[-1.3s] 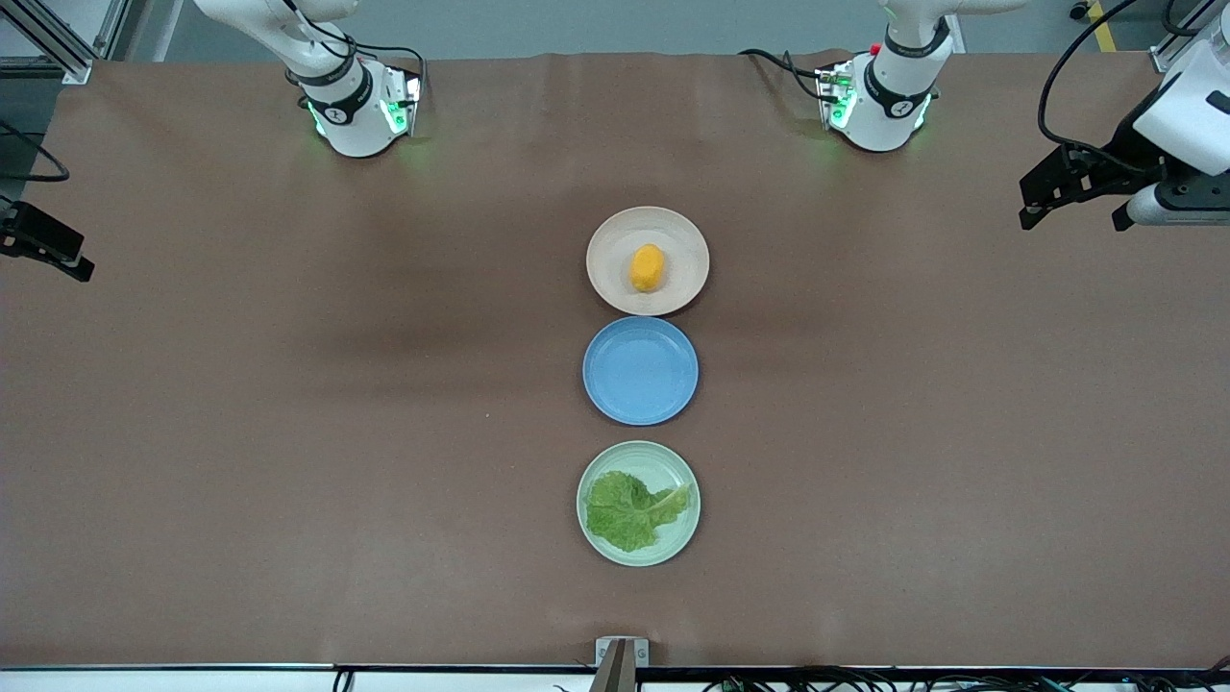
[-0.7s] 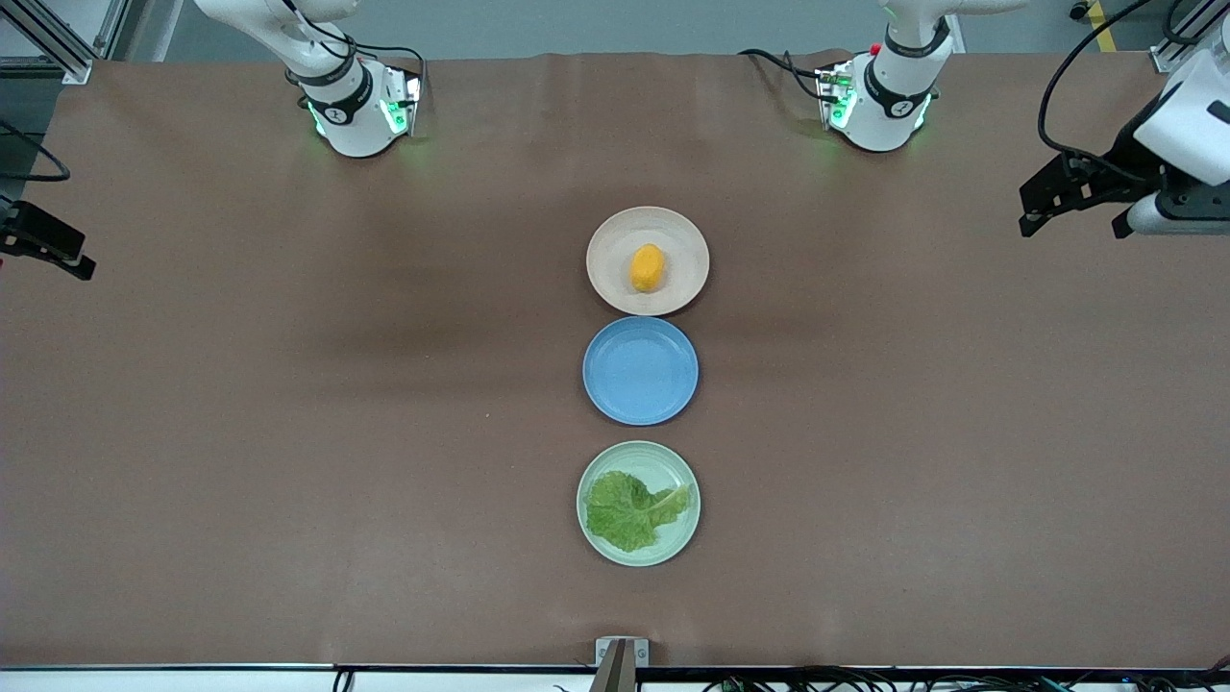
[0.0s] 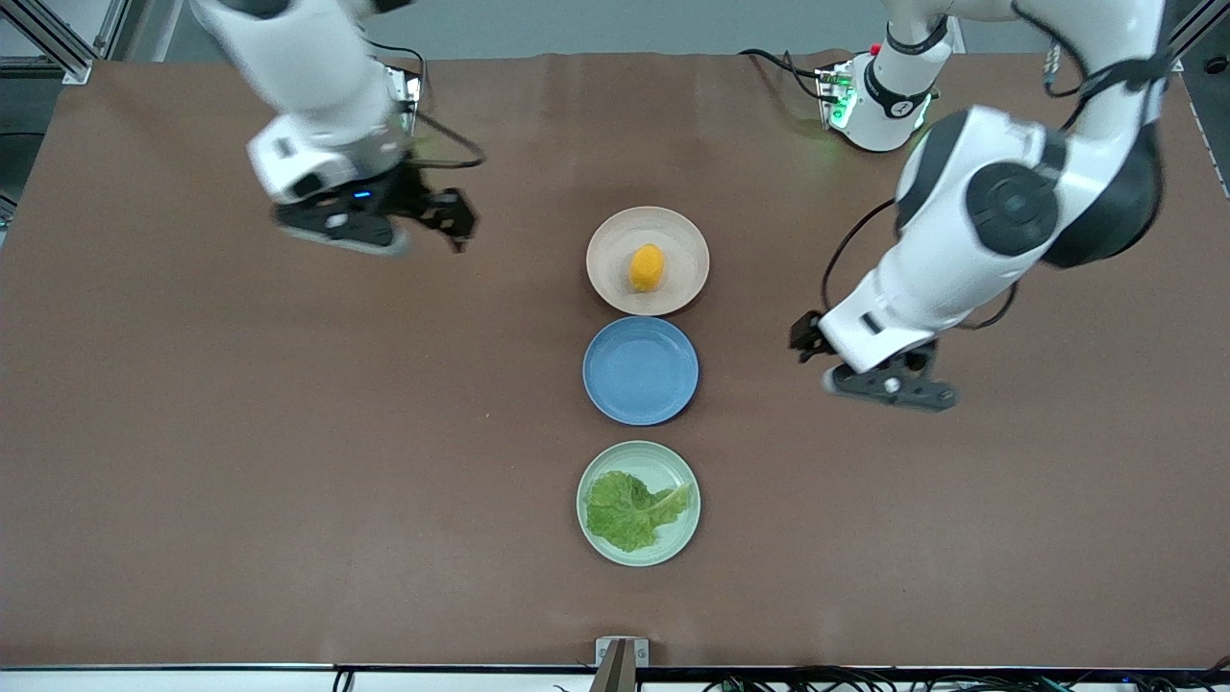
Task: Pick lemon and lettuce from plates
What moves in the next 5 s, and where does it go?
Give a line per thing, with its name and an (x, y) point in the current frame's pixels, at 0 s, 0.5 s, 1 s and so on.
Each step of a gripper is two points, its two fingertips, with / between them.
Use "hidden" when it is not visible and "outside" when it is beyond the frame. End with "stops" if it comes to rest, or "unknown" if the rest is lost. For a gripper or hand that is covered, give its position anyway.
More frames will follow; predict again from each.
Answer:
yellow lemon: (648, 267) (648, 267) (648, 267) (648, 267) (648, 268) (646, 271) (604, 274) (393, 298) (230, 327) (228, 371) (230, 406)
green lettuce leaf: (634, 509) (634, 509) (634, 509) (634, 509) (634, 509) (632, 513) (640, 520) (761, 493) (859, 470) (885, 455) (905, 444)
robot's left gripper: (804, 357)/(872, 370) (699, 445)/(753, 465) (656, 485)/(699, 512) (646, 490)/(684, 515) (648, 494)/(680, 515) (657, 503)/(668, 510) (661, 517)/(663, 519) (758, 498)/(761, 500) (908, 441)/(911, 442) (929, 421)/(934, 424) (927, 416)/(975, 428)
robot's right gripper: (392, 233)/(459, 247) (584, 236)/(637, 252) (606, 261)/(653, 277) (632, 256)/(679, 268) (625, 261)/(671, 270) (627, 269)/(660, 276) (597, 264)/(629, 272) (348, 258)/(392, 263) (190, 329)/(234, 329) (187, 381)/(224, 382) (220, 405)/(252, 408)

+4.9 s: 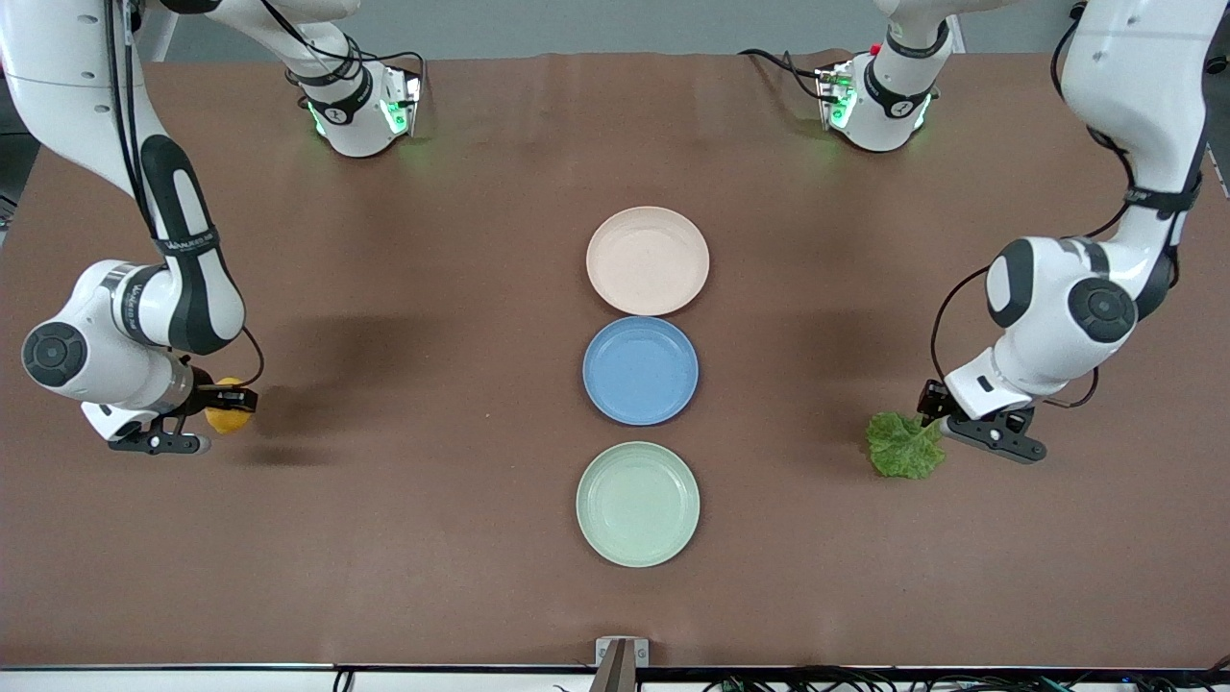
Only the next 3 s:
yellow lemon: (227, 406) (240, 408) (253, 411) stops
robot's left gripper: (926, 424)/(963, 437) (941, 359)/(1010, 359) (1034, 293)/(1120, 292) (1059, 216)/(1151, 213) (1065, 198)/(1154, 195) (1027, 212)/(1113, 211) (1016, 221)/(1102, 221)
robot's right gripper: (215, 404)/(248, 406) (231, 411)/(262, 413) (236, 414)/(272, 417) (207, 385)/(260, 389) (135, 299)/(197, 301) (34, 241)/(111, 241) (7, 239)/(90, 239)

